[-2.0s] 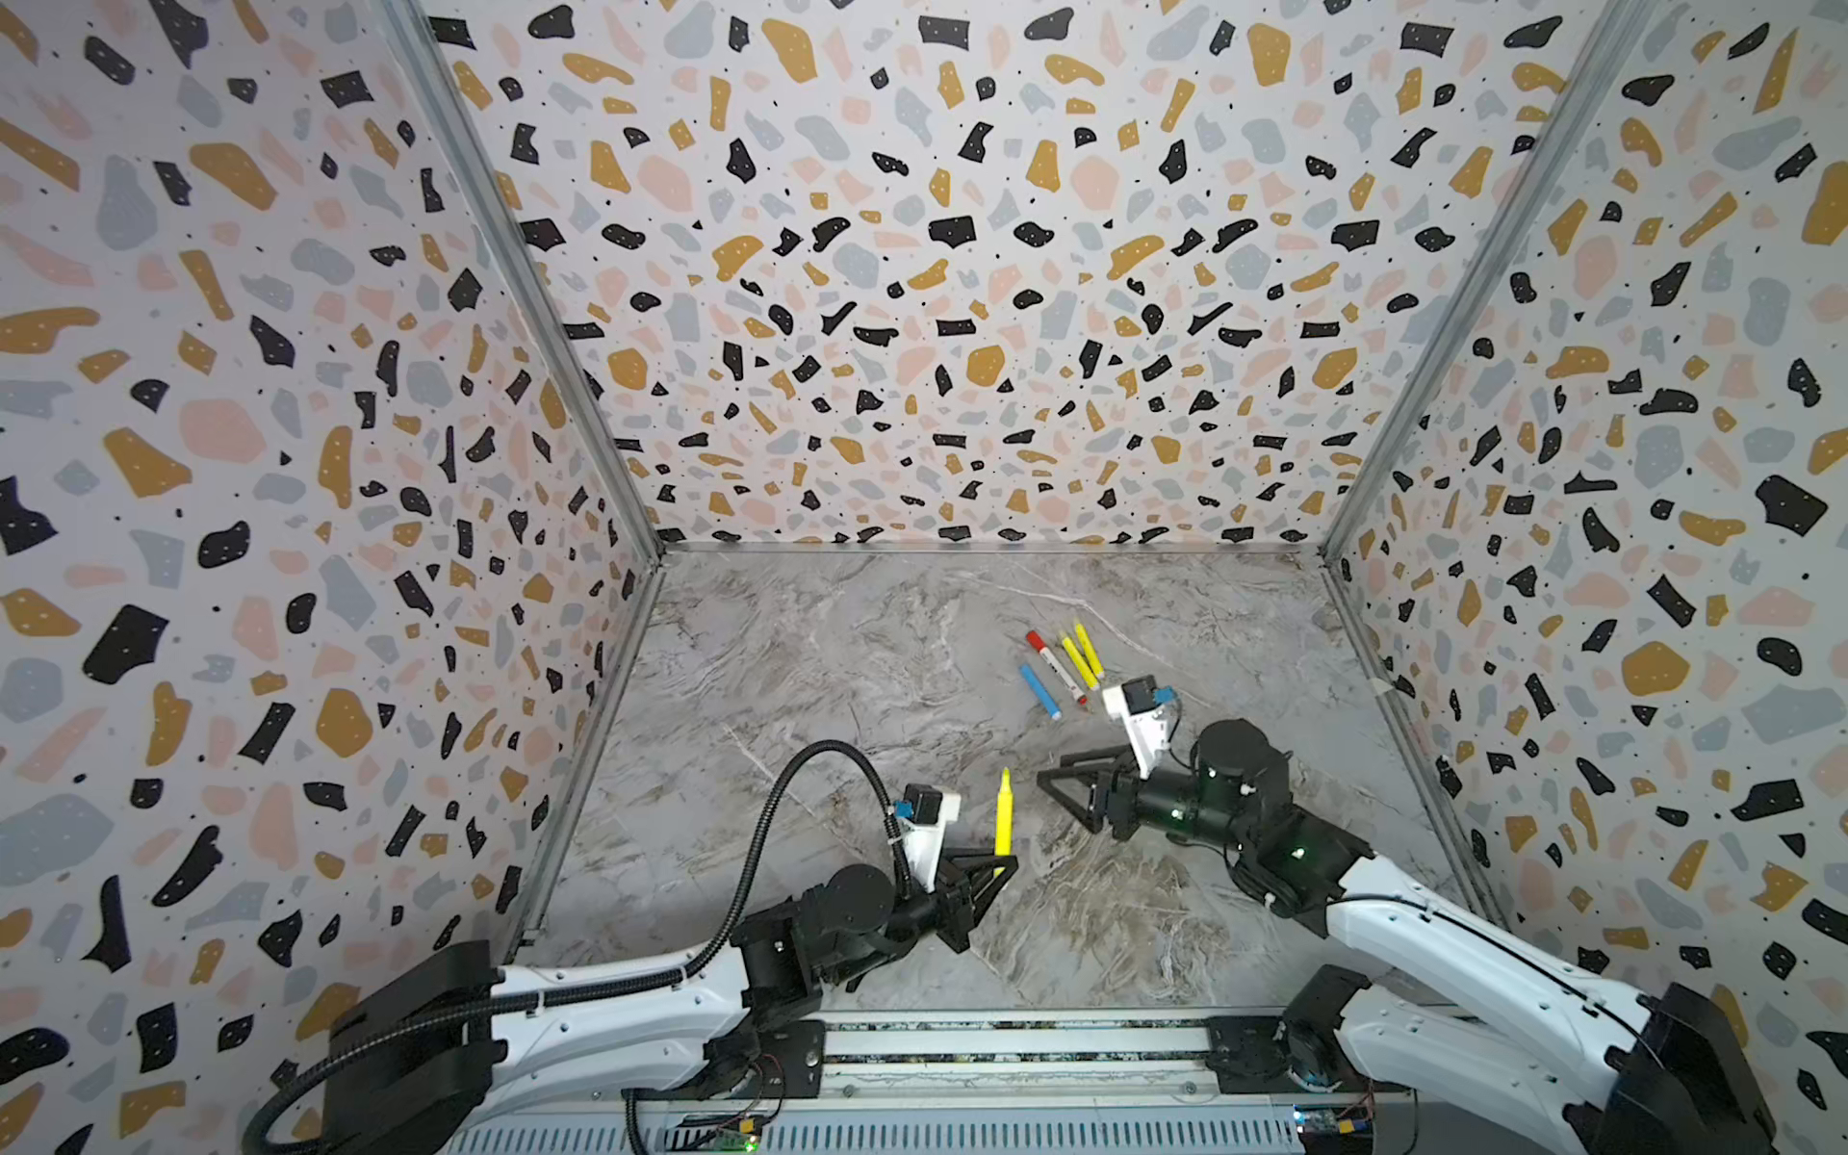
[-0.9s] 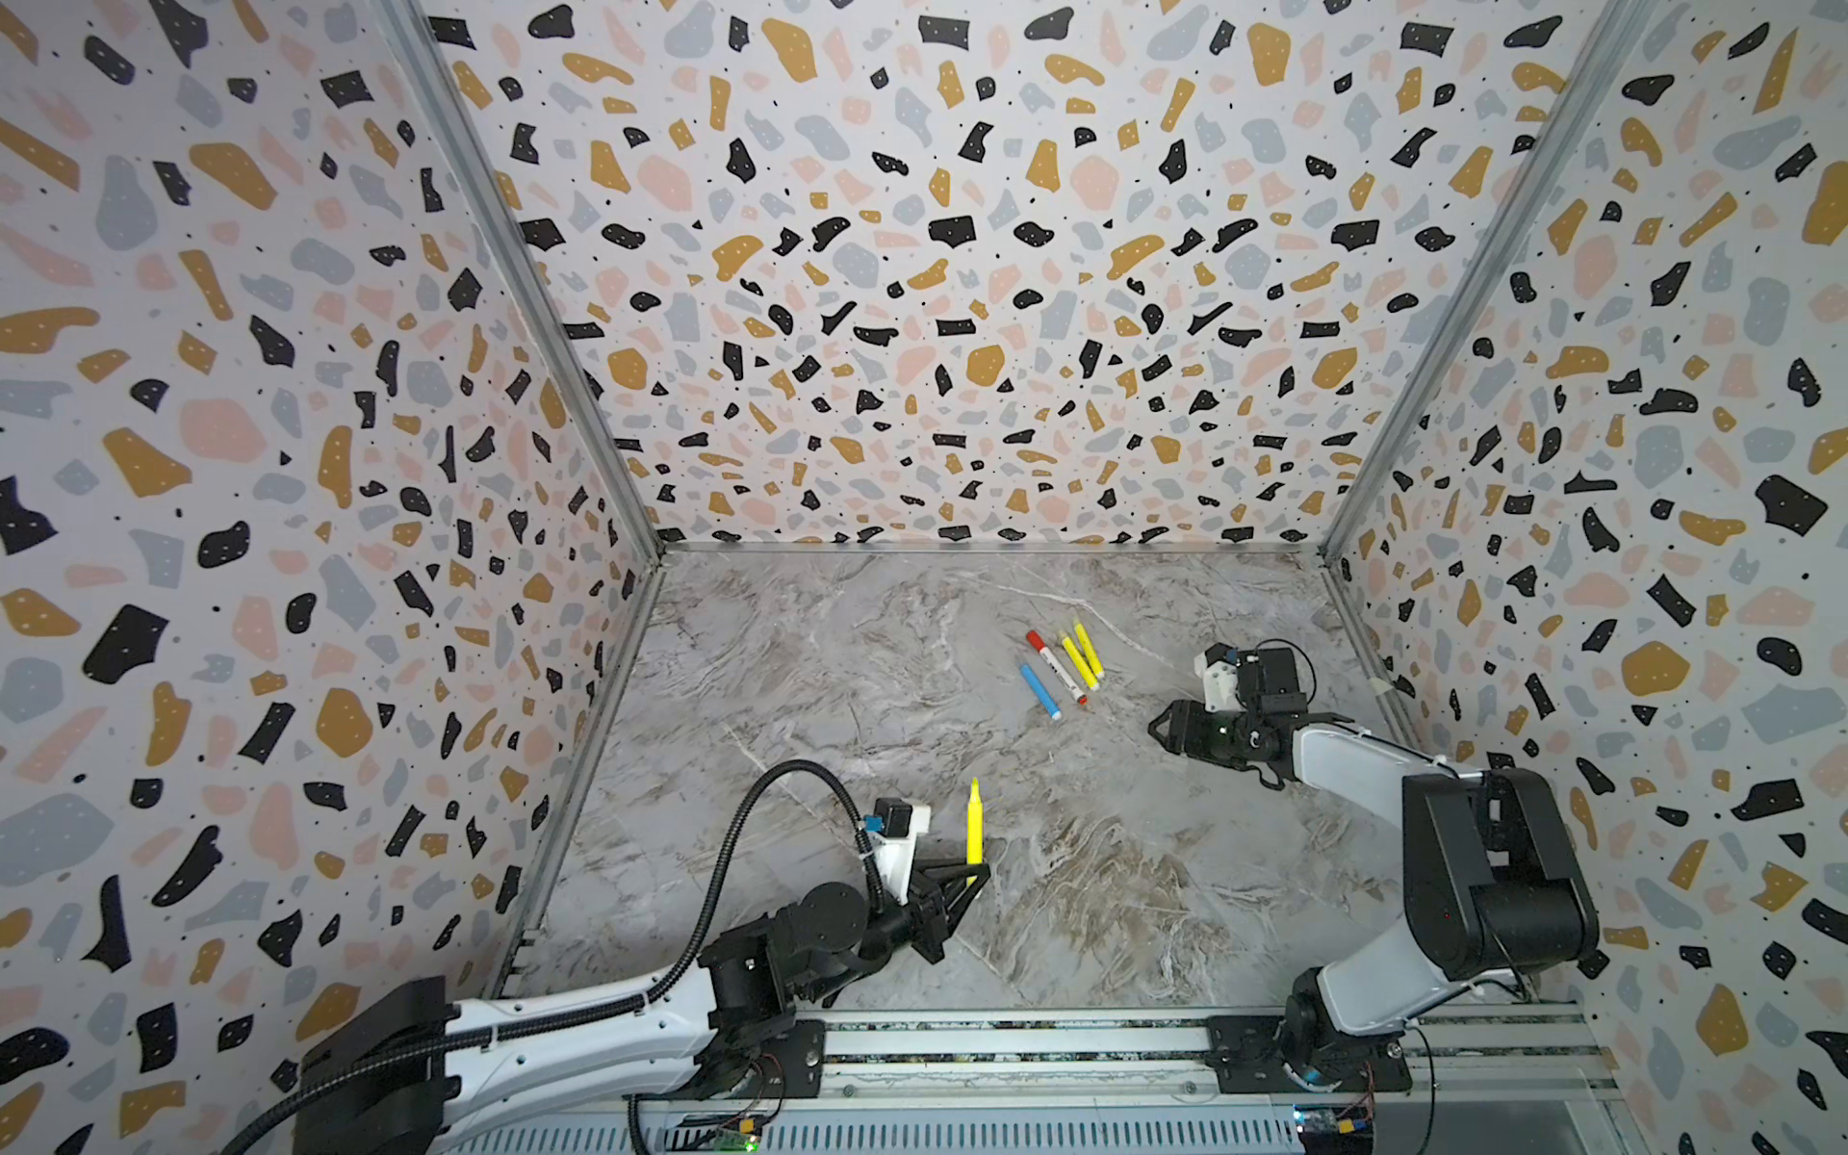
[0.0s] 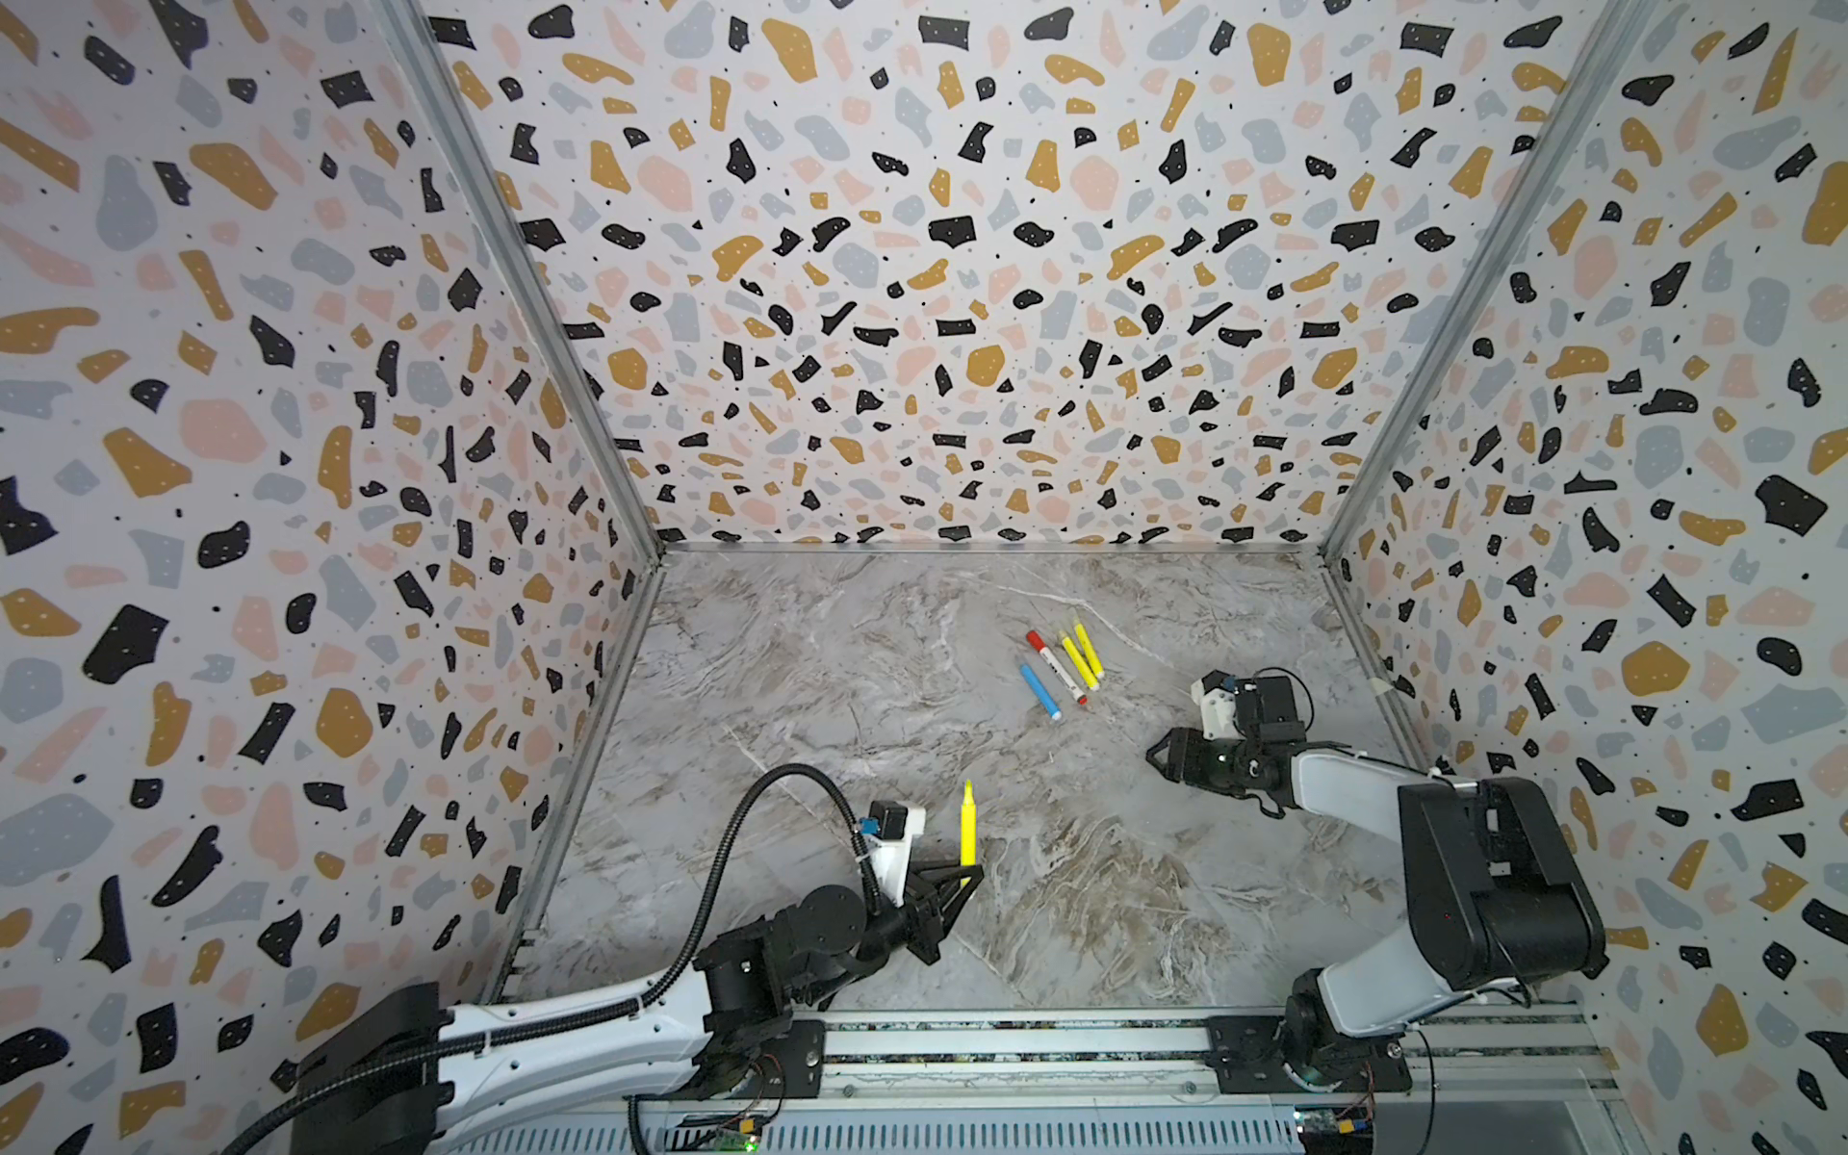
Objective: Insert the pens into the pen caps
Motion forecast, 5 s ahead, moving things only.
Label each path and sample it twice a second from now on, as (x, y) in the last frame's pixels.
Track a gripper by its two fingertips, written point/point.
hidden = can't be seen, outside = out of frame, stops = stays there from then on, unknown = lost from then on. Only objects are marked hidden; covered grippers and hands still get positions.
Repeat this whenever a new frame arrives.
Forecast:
yellow highlighter pen: (967, 829) (965, 826) (954, 823) (953, 823) (953, 823) (953, 823) (952, 823) (955, 824) (969, 828) (1005, 831) (1021, 829)
clear pen cap: (1158, 788) (1158, 788) (1158, 788) (1158, 788) (1158, 788) (1158, 788) (1158, 788) (1136, 777) (1071, 745) (1033, 745) (1027, 742)
robot's left gripper: (974, 868)/(980, 871) (971, 867)/(977, 870) (962, 864)/(968, 867) (961, 865)/(967, 868) (961, 865)/(967, 868) (961, 865)/(967, 868) (960, 864)/(967, 868) (957, 864)/(964, 867) (974, 871)/(980, 875) (1005, 871)/(1011, 875) (1027, 872)/(1033, 876)
robot's right gripper: (1146, 757)/(1175, 766) (1116, 770)/(1146, 776) (1123, 723)/(1153, 728) (1134, 749)/(1164, 754) (1143, 772)/(1173, 776) (1144, 779)/(1173, 782) (1158, 780)/(1170, 780) (1111, 779)/(1119, 779) (1053, 742)/(1055, 739) (1028, 746)/(1029, 743) (1030, 734)/(1031, 731)

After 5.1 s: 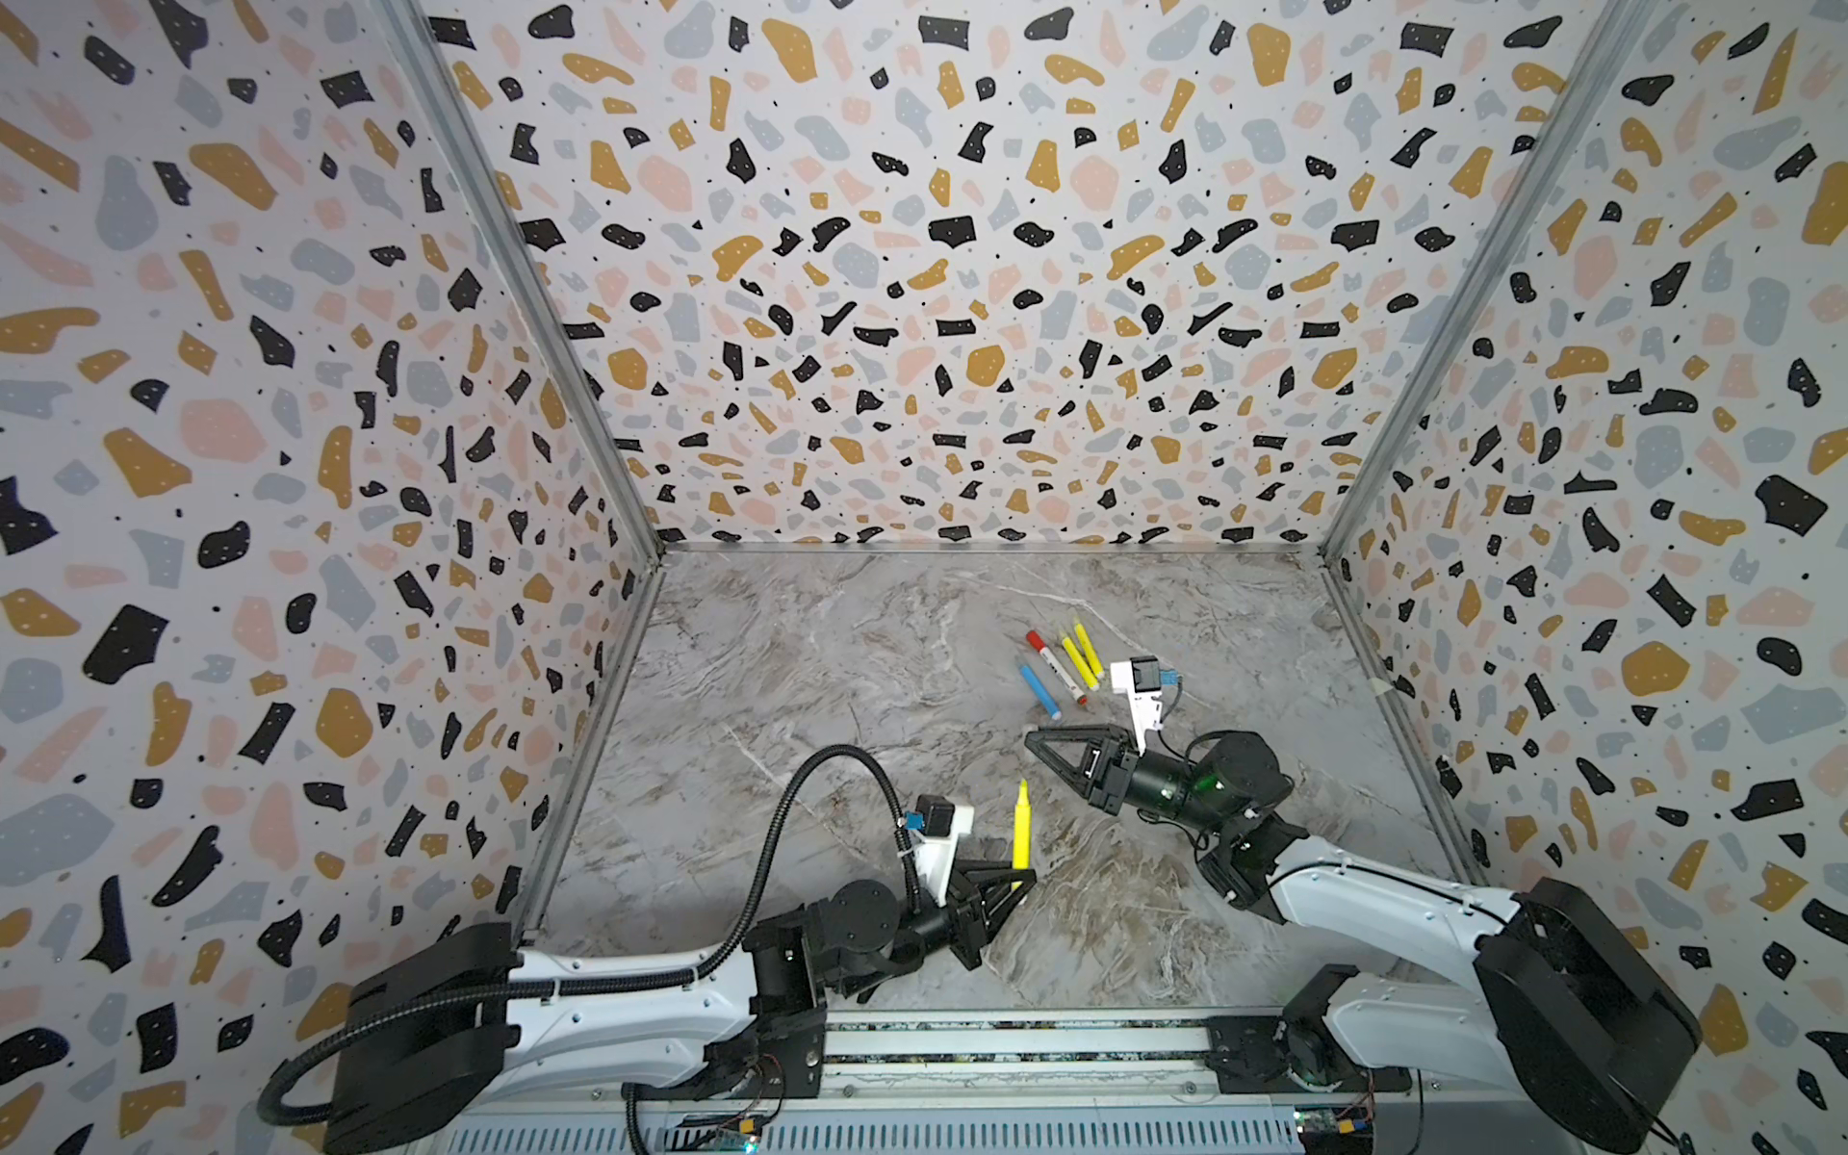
clear pen cap: (1028, 739) (1022, 753) (1021, 749) (1016, 737) (1014, 739) (1011, 736) (1010, 737) (1005, 740) (1005, 756) stops
robot's right gripper: (1028, 736)/(1029, 733) (1021, 753)/(1021, 750) (1020, 742)/(1021, 739) (1013, 735)/(1013, 732) (1010, 739)/(1010, 736) (1005, 732)/(1005, 728) (1006, 733)/(1006, 729) (1001, 737)/(1001, 733) (1002, 747)/(1002, 743) (1010, 793)/(1009, 780) (1020, 704)/(1033, 676)

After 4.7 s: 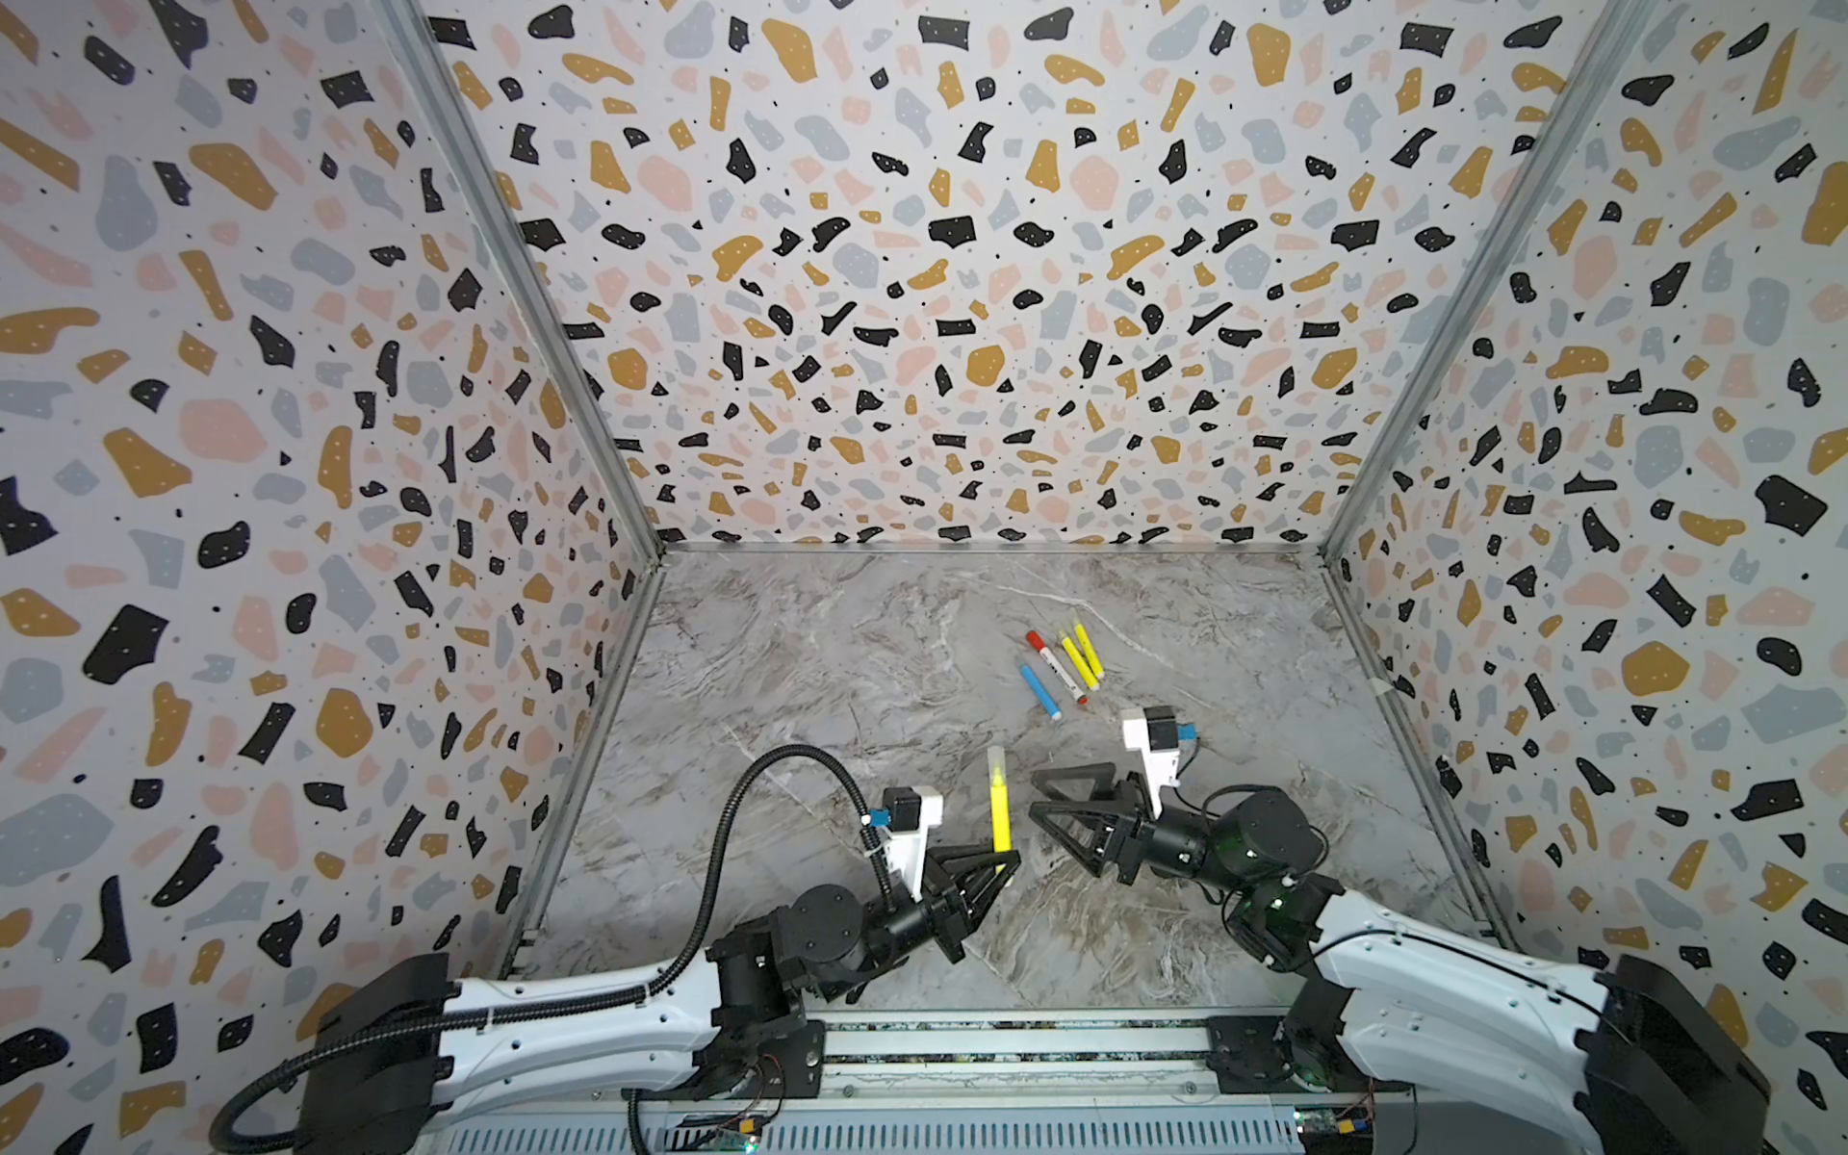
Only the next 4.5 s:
yellow highlighter pen: (999, 808) (999, 813) (999, 822) (998, 825) (996, 751) (1008, 693) hidden (1008, 725) stops
clear pen cap: (996, 762) (998, 769) (1001, 780) (1005, 788) (996, 715) (1005, 664) hidden (995, 703) stops
robot's left gripper: (1011, 851)/(1016, 855) (1011, 853)/(1016, 858) (1004, 859)/(1010, 864) (992, 871)/(997, 877) (1008, 798)/(1015, 800) (1030, 722)/(1037, 721) (976, 704)/(1041, 698) (683, 770)/(764, 734) (663, 776)/(738, 743) (677, 739)/(753, 713)
robot's right gripper: (1033, 801)/(1036, 773) (978, 733)/(994, 709) (971, 771)/(974, 765) (978, 795)/(982, 789) (1117, 669)/(1152, 660) (1170, 730)/(1211, 730) (1197, 721)/(1242, 723) (1232, 759)/(1309, 771) (1223, 731)/(1300, 737) (1223, 700)/(1298, 706)

